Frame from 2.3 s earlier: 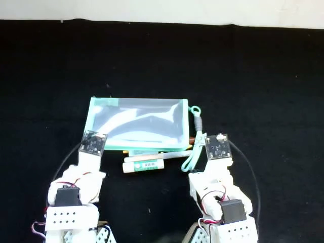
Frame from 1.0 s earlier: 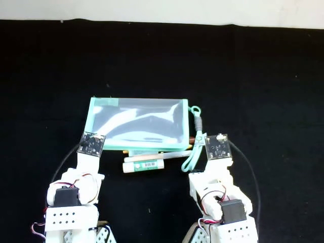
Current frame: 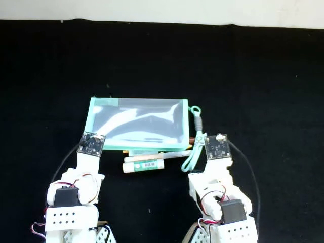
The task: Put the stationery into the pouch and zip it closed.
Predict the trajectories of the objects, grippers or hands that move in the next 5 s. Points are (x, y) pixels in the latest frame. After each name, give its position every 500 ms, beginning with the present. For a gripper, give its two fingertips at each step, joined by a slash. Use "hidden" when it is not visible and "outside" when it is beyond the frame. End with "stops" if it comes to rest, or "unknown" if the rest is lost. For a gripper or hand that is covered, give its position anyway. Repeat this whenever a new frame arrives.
left gripper: (88, 175)/(91, 175) (85, 167)/(89, 167) (79, 153)/(83, 154) (78, 151)/(87, 150) (78, 150)/(93, 149) (79, 150)/(96, 150) (81, 151)/(97, 151) stops
right gripper: (200, 170)/(204, 170) (196, 162)/(201, 162) (196, 156)/(201, 155) (192, 152)/(197, 149) (193, 156)/(204, 154) (189, 156)/(203, 154) (183, 156)/(201, 154) (185, 156)/(203, 154) (188, 157)/(201, 155) (194, 151)/(201, 150) (202, 143)/(207, 142)

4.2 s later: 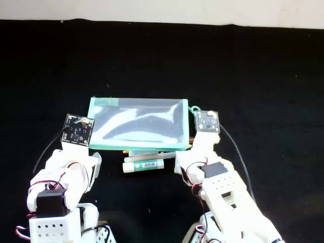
translucent mint-green zipper pouch: (137, 124) (137, 124) (137, 124) (136, 127) (134, 134) (128, 133) (131, 124) (128, 121) (96, 118) (59, 122) (64, 115)
left gripper: (81, 151)/(97, 152) (81, 151)/(97, 152) (81, 151)/(97, 152) (81, 151)/(97, 152) (81, 151)/(97, 152) (81, 151)/(97, 152) (79, 149)/(96, 149) (73, 138)/(92, 138) (77, 140)/(95, 140) (79, 139)/(96, 140) (76, 137)/(92, 138)
right gripper: (189, 156)/(198, 155) (197, 148)/(204, 147) (205, 139)/(209, 139) (209, 110)/(213, 109) (204, 86)/(209, 84) (202, 63)/(208, 61) (173, 30)/(181, 28) (113, 24)/(121, 21) (35, 40)/(41, 35) (24, 52)/(30, 47) (58, 48)/(64, 44)

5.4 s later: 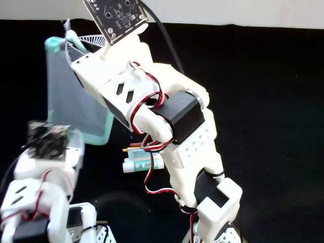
translucent mint-green zipper pouch: (78, 93) (89, 98) (92, 99) (100, 100) (114, 100) (124, 117) (129, 109) (117, 105) (115, 106) (76, 120) (66, 120)
left gripper: (59, 130)/(76, 130) (45, 130)/(55, 130) (55, 133)/(61, 132) (66, 130)/(70, 130) (67, 124)/(71, 124) (79, 119)/(84, 120) (113, 119)/(117, 120) (142, 121)/(146, 123) (144, 120)/(148, 121) (105, 108)/(110, 109) (98, 110)/(102, 111)
right gripper: (67, 41)/(72, 37) (55, 50)/(61, 46) (43, 44)/(50, 39) (61, 26)/(68, 23) (98, 8)/(106, 7) (123, 0)/(131, 0) (114, 1)/(122, 0) (84, 14)/(92, 10) (91, 37)/(98, 33) (46, 51)/(53, 46) (42, 56)/(48, 51)

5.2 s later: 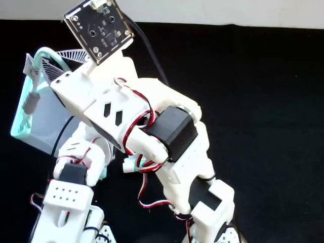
translucent mint-green zipper pouch: (62, 120) (81, 106) (87, 104) (92, 98) (114, 98) (113, 98) (105, 97) (103, 96) hidden hidden hidden
left gripper: (95, 110)/(99, 111) (104, 130)/(109, 131) (95, 127)/(99, 129) (89, 127)/(94, 128) (88, 127)/(93, 128) (79, 127)/(84, 128) (69, 127)/(74, 127) (76, 125)/(81, 125) (87, 125)/(92, 126) (92, 126)/(97, 127) (105, 128)/(109, 130)
right gripper: (40, 58)/(47, 53) (69, 29)/(75, 24) (78, 21)/(85, 18) (94, 15)/(102, 12) (97, 15)/(104, 11) (83, 10)/(90, 8) (65, 4)/(73, 3) (58, 0)/(66, 0) (38, 9)/(46, 7) (11, 21)/(19, 16) (0, 51)/(0, 44)

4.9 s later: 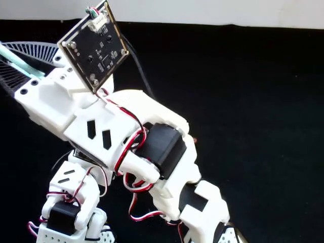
translucent mint-green zipper pouch: hidden (76, 129) (71, 133) (73, 126) (75, 121) (76, 122) (76, 124) stops
left gripper: (105, 128)/(109, 130) (105, 128)/(109, 130) (105, 129)/(110, 131) (88, 127)/(93, 128) (73, 131)/(77, 131) (51, 147)/(56, 147) (23, 150)/(28, 150) (12, 133)/(23, 131) (1, 113)/(27, 106) (0, 136)/(17, 129) (14, 131)/(37, 122)
right gripper: (0, 50)/(0, 43) (0, 55)/(0, 49) (5, 53)/(11, 48) (26, 44)/(32, 40) (43, 37)/(49, 34) (42, 36)/(48, 33) (38, 38)/(44, 34) (37, 38)/(43, 35) (37, 38)/(43, 35) (34, 35)/(40, 31) (34, 42)/(40, 39)

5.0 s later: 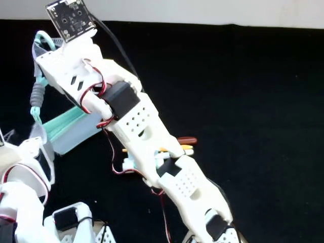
translucent mint-green zipper pouch: (75, 125) (74, 125) (73, 127) (66, 132) (52, 133) (39, 136) (39, 135) (39, 136) (45, 130) (52, 123) (52, 111)
left gripper: (14, 131)/(37, 122) (22, 131)/(36, 127) (32, 134)/(40, 132) (25, 135)/(30, 134) (8, 133)/(13, 132) (4, 137)/(8, 135) (4, 136)/(8, 135) (3, 137)/(8, 135) (3, 124)/(8, 123) (4, 109)/(9, 107) (5, 95)/(9, 94)
right gripper: (34, 42)/(40, 39) (33, 39)/(39, 36) (33, 38)/(39, 35) (47, 39)/(53, 36) (81, 55)/(86, 52) (116, 55)/(120, 53) (135, 45)/(140, 43) (96, 69)/(111, 62) (119, 78)/(134, 72) (158, 84)/(171, 82) (163, 98)/(174, 94)

